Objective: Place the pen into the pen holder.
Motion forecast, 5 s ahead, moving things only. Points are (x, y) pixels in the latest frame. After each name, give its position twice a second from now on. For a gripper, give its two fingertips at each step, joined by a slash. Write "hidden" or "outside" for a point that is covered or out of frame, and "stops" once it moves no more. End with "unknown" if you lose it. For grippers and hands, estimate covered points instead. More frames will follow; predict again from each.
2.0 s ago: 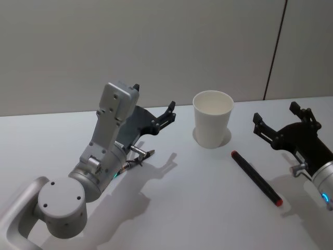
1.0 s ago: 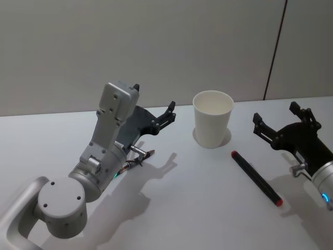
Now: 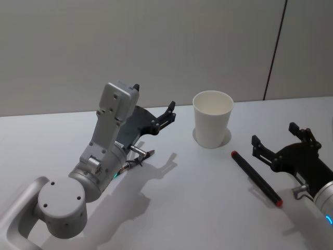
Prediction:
robot's right gripper: (254, 138)/(290, 125) (255, 139)/(292, 126) (252, 147)/(287, 134) (249, 163)/(283, 149) (244, 170)/(277, 157) (240, 175)/(272, 162) (240, 175)/(272, 162) (238, 178)/(270, 164) (236, 180)/(268, 168) (237, 184)/(269, 173) (239, 184)/(267, 176)

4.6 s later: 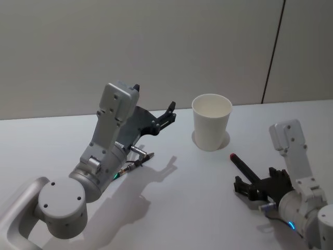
black marker with red ends: (255, 181) (257, 182) (258, 182) (258, 181) (259, 180) (262, 179) (263, 178) (263, 178) (264, 172) (266, 159) (270, 128)
robot's right gripper: (237, 184)/(270, 174) (240, 185)/(266, 177) (241, 184)/(265, 178) (243, 181)/(263, 175) (250, 175)/(267, 171) (255, 172)/(269, 169) (256, 172)/(267, 169) (257, 170)/(264, 168) (259, 163)/(266, 161) (259, 152)/(266, 150) (261, 132)/(268, 130)

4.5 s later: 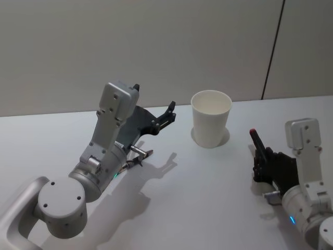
black marker with red ends: (266, 159) (270, 128) (274, 98) (269, 68) (254, 55) (241, 52) (230, 53) (223, 56) (216, 59) (209, 63) (203, 67)
robot's right gripper: (259, 152)/(266, 150) (261, 132)/(268, 130) (268, 94)/(276, 92) (264, 63)/(272, 61) (247, 52)/(255, 49) (233, 50)/(240, 47) (224, 52)/(231, 48) (217, 55)/(223, 51) (210, 58)/(216, 54) (203, 61)/(210, 57) (197, 65)/(203, 61)

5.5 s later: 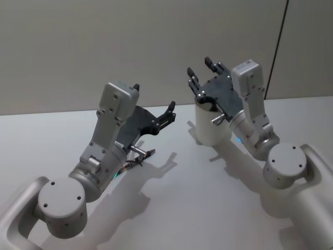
black marker with red ends: (213, 99) (219, 113) stops
robot's left gripper: (138, 88)/(171, 105) (138, 88)/(171, 105) (138, 88)/(171, 105) (138, 88)/(171, 105) (138, 88)/(171, 105) (138, 88)/(171, 105) (138, 88)/(171, 105) (138, 88)/(171, 105) (138, 88)/(171, 105) (138, 89)/(171, 106) (130, 96)/(162, 114)
robot's right gripper: (190, 69)/(205, 60) (183, 73)/(211, 57) (189, 66)/(220, 50) (201, 67)/(235, 52) (219, 73)/(255, 60) (230, 81)/(267, 68) (248, 102)/(283, 90) (256, 116)/(291, 105) stops

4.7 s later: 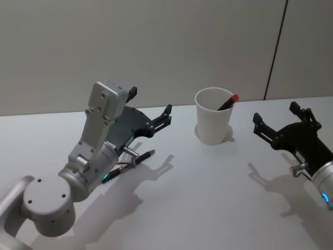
robot's left gripper: (136, 91)/(168, 108) (127, 100)/(158, 118) (122, 113)/(150, 133) (121, 127)/(147, 149) (120, 141)/(144, 164) (118, 151)/(141, 172) (115, 155)/(138, 176) (114, 155)/(136, 176) (115, 157)/(137, 178) stops

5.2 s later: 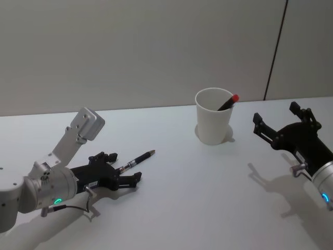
black and silver ballpoint pen: (129, 167) (129, 167) (129, 167) (130, 168) (131, 169) (128, 152) (122, 118) (134, 83) (169, 70) (196, 73) (207, 76)
robot's left gripper: (116, 158)/(138, 177) (118, 160)/(140, 178) (123, 163)/(137, 175) (127, 168)/(130, 171) (127, 168)/(130, 171) (125, 152)/(129, 155) (118, 117)/(122, 119) (131, 85)/(135, 87) (167, 71)/(171, 74) (194, 74)/(198, 77) (204, 77)/(208, 81)

